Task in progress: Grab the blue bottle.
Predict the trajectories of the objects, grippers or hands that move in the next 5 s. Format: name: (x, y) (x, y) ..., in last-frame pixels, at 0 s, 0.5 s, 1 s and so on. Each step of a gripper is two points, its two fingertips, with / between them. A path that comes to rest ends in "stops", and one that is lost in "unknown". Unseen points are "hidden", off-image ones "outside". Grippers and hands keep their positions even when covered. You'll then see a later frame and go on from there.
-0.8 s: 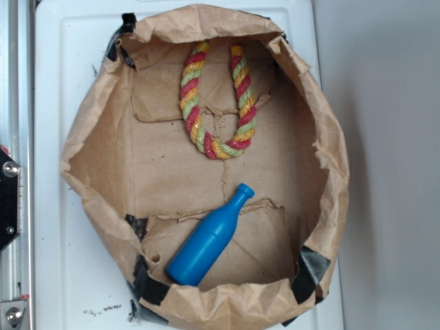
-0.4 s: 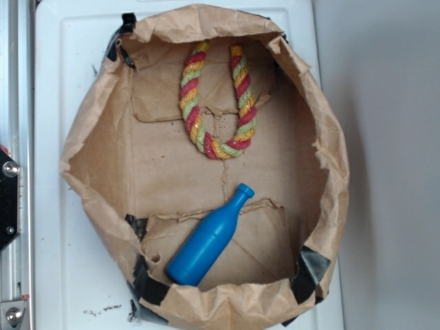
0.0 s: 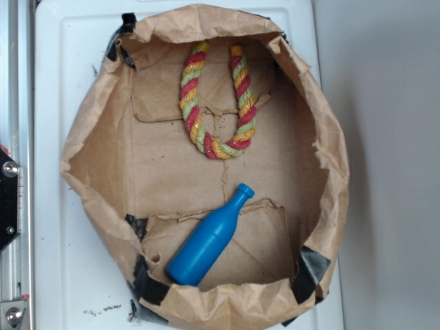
blue plastic bottle: (208, 239) (208, 239) (208, 239) (208, 239) (208, 239) (208, 239) (208, 239) (208, 239) (208, 239) (197, 238) (183, 234)
black robot gripper: outside outside (151, 276)/(158, 303) (195, 230)/(188, 251) (218, 202)/(202, 219) (207, 194)/(192, 212) (187, 177)/(206, 253) (217, 177)/(247, 266) (216, 185)/(246, 269) (215, 201)/(242, 275) (208, 175)/(237, 268)

